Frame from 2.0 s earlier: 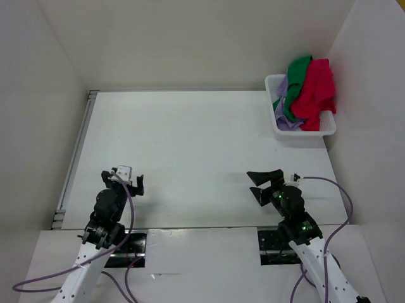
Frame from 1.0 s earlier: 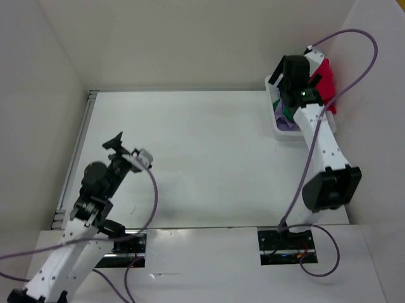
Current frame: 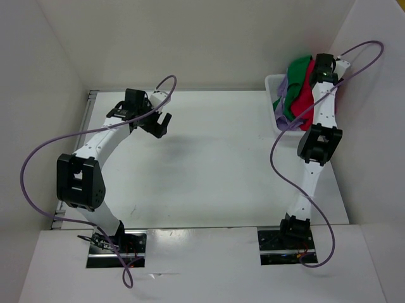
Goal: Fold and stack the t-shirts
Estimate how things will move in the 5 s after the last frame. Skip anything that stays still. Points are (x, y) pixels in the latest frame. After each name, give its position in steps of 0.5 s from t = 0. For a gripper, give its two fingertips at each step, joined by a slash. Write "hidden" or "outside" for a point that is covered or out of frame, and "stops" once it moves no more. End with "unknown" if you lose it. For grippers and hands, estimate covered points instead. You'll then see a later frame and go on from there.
red t-shirt: (315, 95) (315, 93) (299, 84) (256, 88) (193, 111) (194, 134) stops
green t-shirt: (295, 86) (295, 86) (279, 94) (282, 100) stops
robot's left gripper: (151, 122)/(166, 132) (150, 121)/(165, 131) (142, 114)/(159, 126) (114, 100)/(137, 107) (100, 101)/(123, 108) (121, 135)/(137, 142) (135, 141)/(148, 146) (139, 147)/(152, 151) (140, 147)/(153, 151) (148, 146)/(159, 149) (150, 145)/(161, 148)
robot's right gripper: (322, 94)/(329, 99) (322, 82)/(322, 82) (346, 11)/(346, 11) (236, 2)/(236, 2) (215, 44)/(228, 46) (216, 88)/(227, 89) (185, 140)/(197, 136) (194, 136)/(202, 133) (196, 140)/(207, 136) (220, 130)/(222, 131) (210, 135)/(215, 136)

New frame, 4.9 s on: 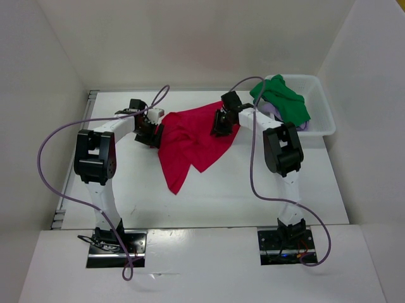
red t-shirt: (194, 136) (194, 136) (194, 136) (196, 135) (207, 136) (217, 136) (220, 137) (224, 137) (214, 122) (198, 109) (181, 138)
robot's left gripper: (150, 145)/(161, 148) (150, 145)/(161, 148) (150, 145)/(161, 148) (150, 144)/(161, 148) (152, 146)/(163, 149) (156, 133)/(167, 136) (161, 133)/(169, 136) (181, 138)/(181, 138) (144, 90)/(144, 90) (102, 49)/(102, 49) (107, 163)/(107, 163)
robot's right gripper: (211, 135)/(215, 136) (209, 133)/(218, 136) (213, 134)/(213, 134) (221, 119)/(221, 119) (260, 82)/(260, 82) (261, 80)/(261, 80) (258, 83)/(258, 83) (258, 83)/(258, 83) (265, 38)/(265, 38) (265, 43)/(265, 43) (236, 166)/(236, 166)

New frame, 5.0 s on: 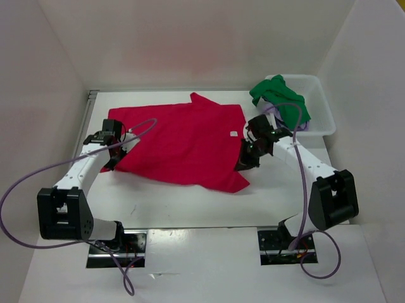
red t-shirt: (180, 143) (181, 130) (185, 106) (183, 118) (178, 141) (175, 133) (175, 135) (175, 145) (172, 141) stops
robot's left gripper: (107, 165)/(107, 165) (89, 61)/(89, 61) (90, 84)/(90, 84) (103, 162)/(103, 162) (93, 173)/(93, 173) (98, 150)/(98, 150) (88, 164)/(88, 164) (88, 186)/(88, 186) (92, 172)/(92, 172) (94, 169)/(94, 169) (85, 161)/(95, 168)
robot's right gripper: (235, 169)/(235, 169) (230, 72)/(230, 72) (251, 49)/(251, 49) (234, 177)/(234, 177) (238, 162)/(238, 162) (234, 132)/(234, 132) (240, 155)/(240, 155) (240, 169)/(240, 169) (230, 146)/(230, 146) (231, 143)/(231, 143) (228, 140)/(240, 143)

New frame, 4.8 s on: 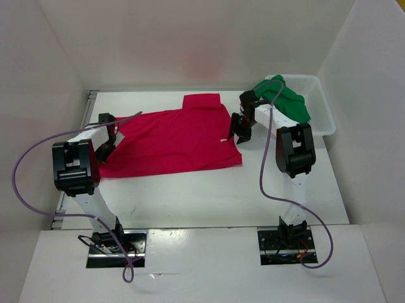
red t-shirt: (172, 139) (172, 139) (171, 139) (178, 143) (184, 146) (184, 146) (184, 147) (182, 147) (180, 149) (178, 153) (178, 153)
robot's left gripper: (91, 163)/(93, 165) (77, 163)/(93, 171) (87, 176)/(104, 181) (79, 158)/(95, 165) (96, 162)/(108, 168) (87, 160)/(98, 165) (104, 180)/(113, 184) (108, 181)/(108, 181) (94, 184)/(94, 184) (79, 186)/(91, 196) (61, 164)/(80, 173)
robot's right gripper: (228, 140)/(237, 143) (234, 156)/(250, 161) (238, 162)/(239, 162) (250, 175)/(250, 175) (248, 168)/(261, 173) (246, 171)/(258, 177) (247, 172)/(258, 178) (247, 173)/(258, 179) (248, 183)/(248, 183) (247, 184)/(251, 186) (251, 162)/(261, 167)

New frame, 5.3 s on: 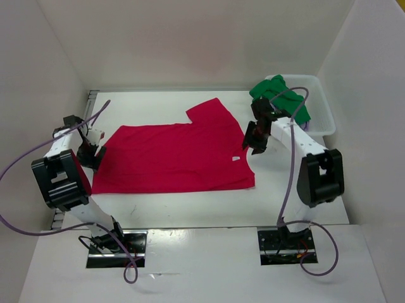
red t-shirt: (178, 153) (178, 153) (178, 153) (178, 153) (175, 153) (174, 161) (174, 166) stops
robot's left gripper: (77, 169)/(96, 173) (82, 158)/(99, 161) (97, 127)/(114, 130) (108, 132)/(123, 136) (117, 137)/(117, 137) (113, 152)/(113, 152) (116, 170)/(121, 174) (106, 147)/(116, 152) (111, 170)/(117, 172) (111, 166)/(116, 168) (117, 168)/(125, 172)
robot's right gripper: (243, 150)/(252, 153) (238, 137)/(248, 140) (217, 99)/(230, 101) (220, 114)/(233, 116) (222, 122)/(222, 122) (214, 148)/(214, 148) (212, 152)/(223, 152) (218, 131)/(226, 132) (218, 135)/(225, 137) (218, 142)/(224, 142) (218, 141)/(226, 142)

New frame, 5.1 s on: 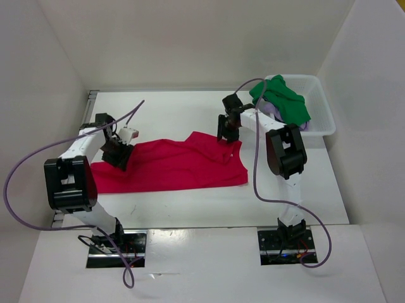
robot's left gripper: (117, 166)/(126, 170) (121, 170)/(128, 179) (120, 171)/(125, 176) (124, 171)/(124, 171) stops
robot's right gripper: (218, 141)/(227, 142) (219, 142)/(228, 144) (220, 141)/(230, 143) (222, 129)/(232, 131) (224, 135)/(233, 137) (227, 142)/(230, 142) (226, 142)/(230, 142) (226, 141)/(230, 142) (226, 141)/(229, 141) (223, 141)/(227, 141) (221, 137)/(235, 136)

